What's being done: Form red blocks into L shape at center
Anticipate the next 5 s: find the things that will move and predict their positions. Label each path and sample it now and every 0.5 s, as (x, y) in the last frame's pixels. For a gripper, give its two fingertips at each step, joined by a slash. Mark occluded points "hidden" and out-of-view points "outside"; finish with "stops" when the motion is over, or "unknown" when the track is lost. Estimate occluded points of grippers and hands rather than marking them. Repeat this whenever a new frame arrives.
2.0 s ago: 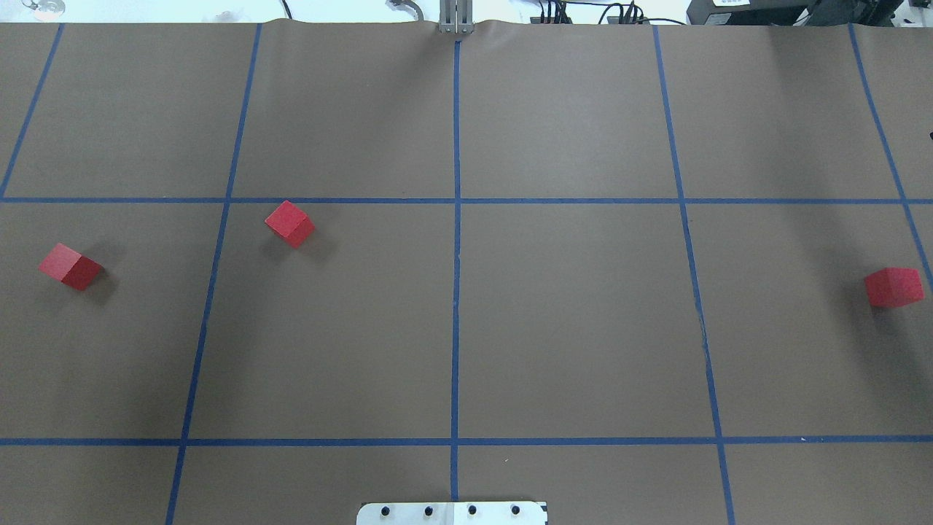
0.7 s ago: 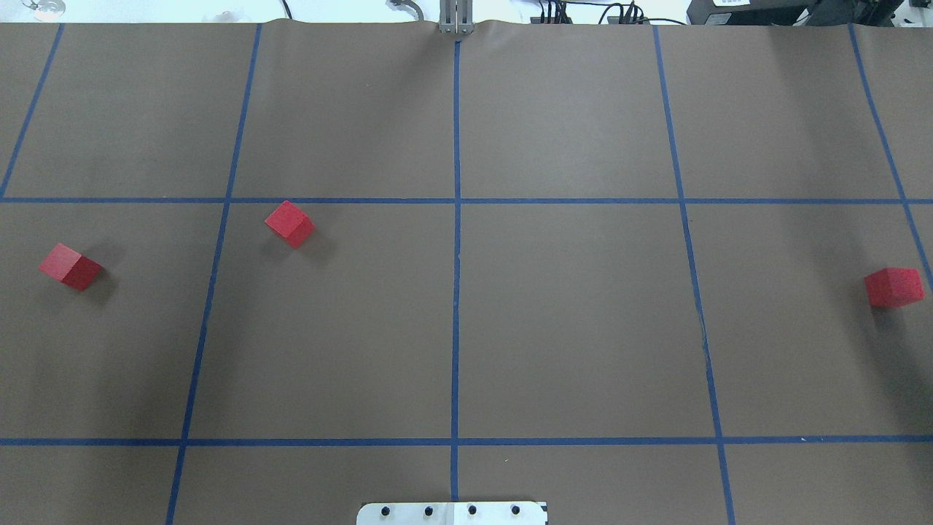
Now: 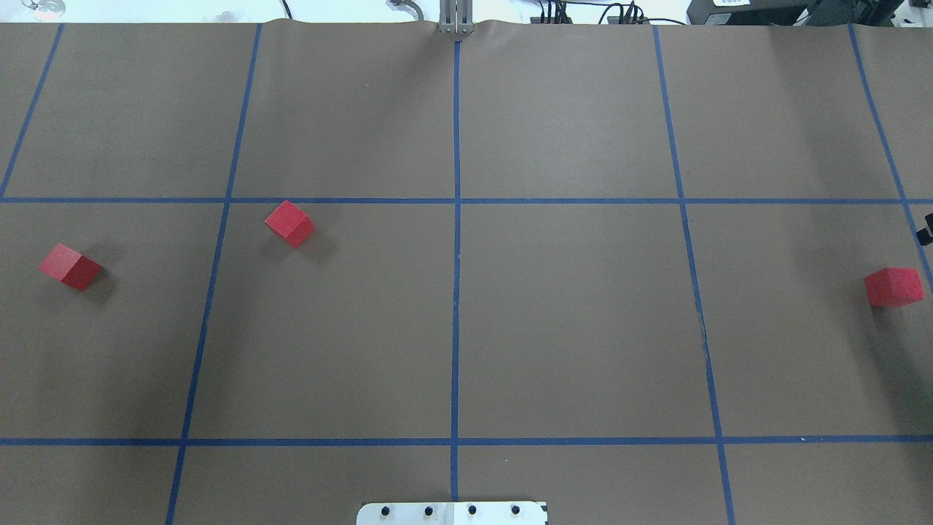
red block: (894, 287) (894, 287) (894, 287) (894, 288) (891, 286) (834, 239) (699, 214) (575, 214) (491, 236) (459, 266) (456, 278)
robot's right gripper: (923, 240)/outside (913, 264)/outside (882, 273)/outside (874, 283)/(924, 282) (880, 289)/(910, 288) (829, 241)/(859, 242) (685, 207)/(715, 211) (557, 209)/(590, 215) (471, 233)/(503, 239) (444, 265)/(476, 269) (442, 278)/(473, 281)

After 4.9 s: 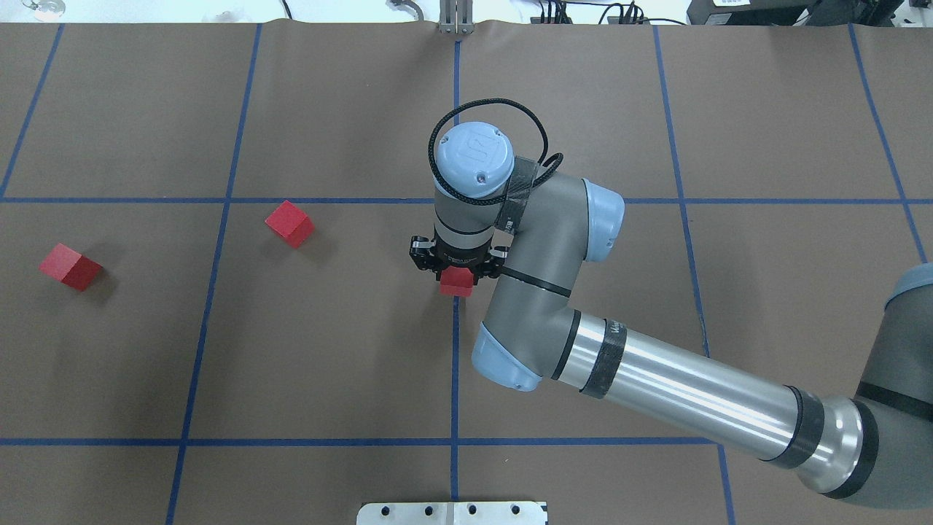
red block: (289, 223) (289, 223) (289, 223) (289, 223) (289, 223) (289, 223) (292, 222) (316, 213) (340, 204) (372, 211) (408, 227)
robot's left gripper: outside outside outside outside/(35, 199) (140, 211)/(192, 187) (237, 204)/(280, 171) (256, 228)/(297, 195) (265, 240)/(304, 208) (303, 227)/(326, 207) (394, 200)/(422, 187) (426, 227)/(456, 222)
robot's right gripper: (442, 276)/(473, 279) (443, 282)/(474, 285) (438, 284)/(474, 287) (434, 267)/(489, 273) (499, 222)/(556, 233) (561, 194)/(617, 204) (588, 193)/(644, 200) (592, 194)/(647, 201) (594, 194)/(649, 200) (605, 187)/(660, 194) (609, 186)/(665, 192)

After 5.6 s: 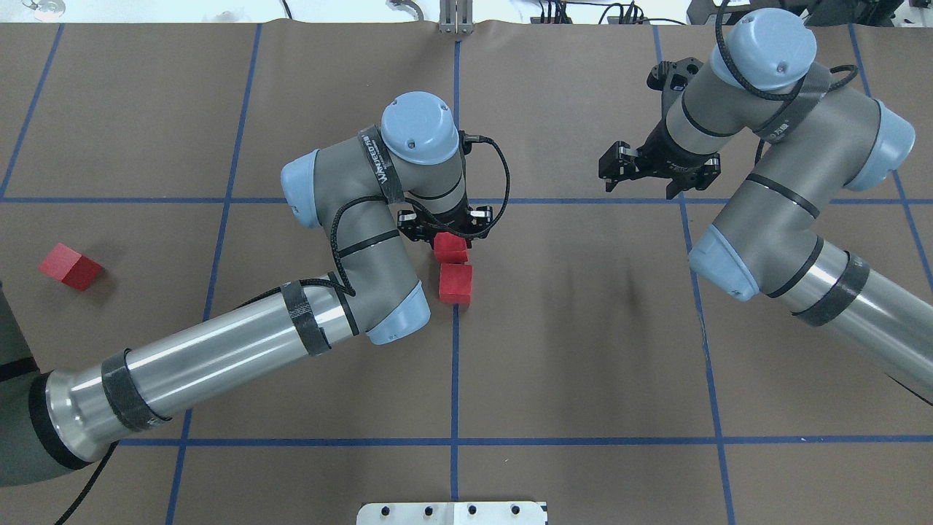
robot's left gripper: (438, 244)/(469, 244) (441, 253)/(471, 253) (444, 256)/(474, 257) (445, 259)/(476, 260) (437, 254)/(489, 256) (400, 237)/(456, 241) (226, 253)/(279, 270) (65, 234)/(108, 265) (13, 228)/(56, 259) (17, 230)/(63, 256) (25, 226)/(73, 250)

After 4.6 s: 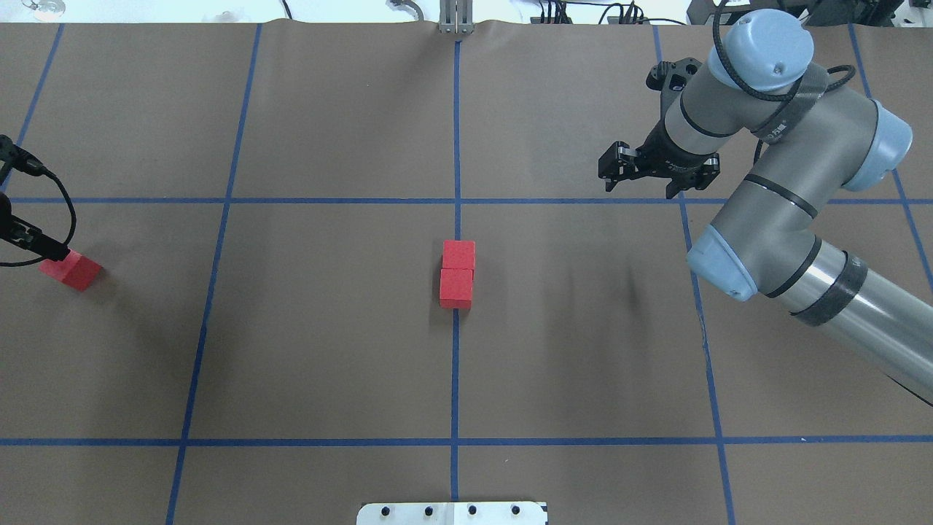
red block: (70, 267) (70, 267) (70, 267) (70, 267) (88, 263) (107, 258) (160, 246) (226, 245) (300, 253) (371, 259) (394, 258)
robot's left gripper: (18, 229)/(65, 255) (28, 225)/(75, 250) (42, 232)/(87, 256) (51, 242)/(94, 266) (55, 253)/(95, 275) (100, 248)/(124, 259) (147, 228)/(173, 235) (215, 235)/(243, 239) (293, 254)/(323, 256) (361, 252)/(391, 252) (377, 257)/(407, 247)

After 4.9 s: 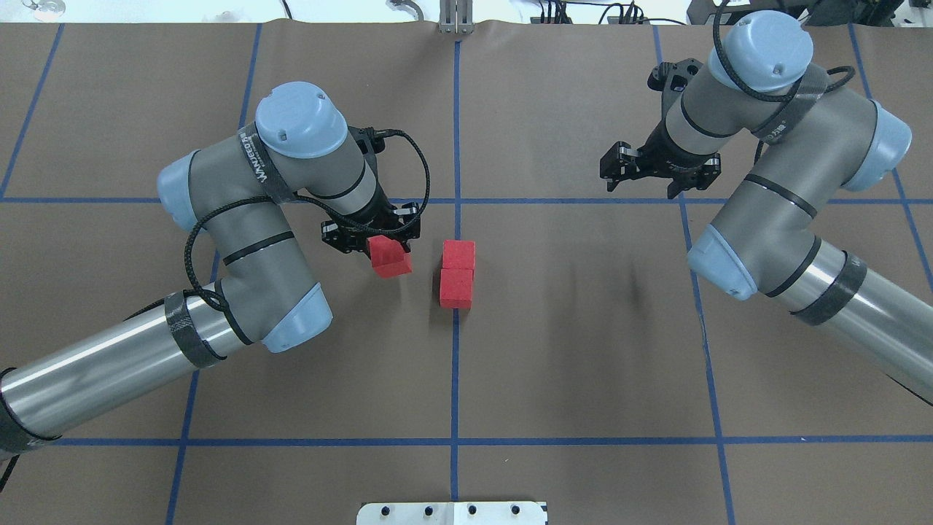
red block: (389, 257) (407, 261) (415, 261) (424, 260) (428, 257) (427, 254) stops
robot's left gripper: (376, 254)/(407, 247) (394, 269)/(416, 247) (403, 273)/(418, 246) (410, 271)/(423, 243) (416, 268)/(427, 240) (414, 264)/(422, 235) stops

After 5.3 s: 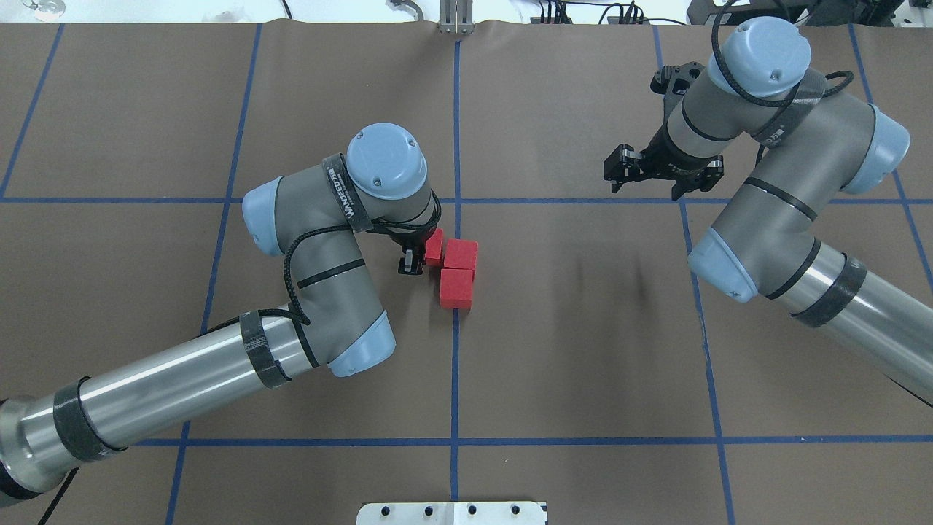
robot's left gripper: (421, 261)/(425, 232) (422, 261)/(425, 232) (423, 265)/(424, 236) (424, 271)/(425, 242) (424, 273)/(425, 244) (424, 276)/(426, 244) (425, 287)/(427, 237) (420, 292)/(424, 241) (371, 315)/(381, 260) (245, 337)/(281, 288) (121, 299)/(170, 259)
robot's right gripper: (615, 188)/(670, 195) (616, 188)/(671, 194) (617, 189)/(672, 195) (618, 189)/(672, 196) (617, 188)/(670, 194) (616, 188)/(670, 194) (616, 188)/(670, 194) (616, 186)/(670, 193) (621, 178)/(675, 185) (649, 154)/(704, 163) (735, 117)/(790, 125)

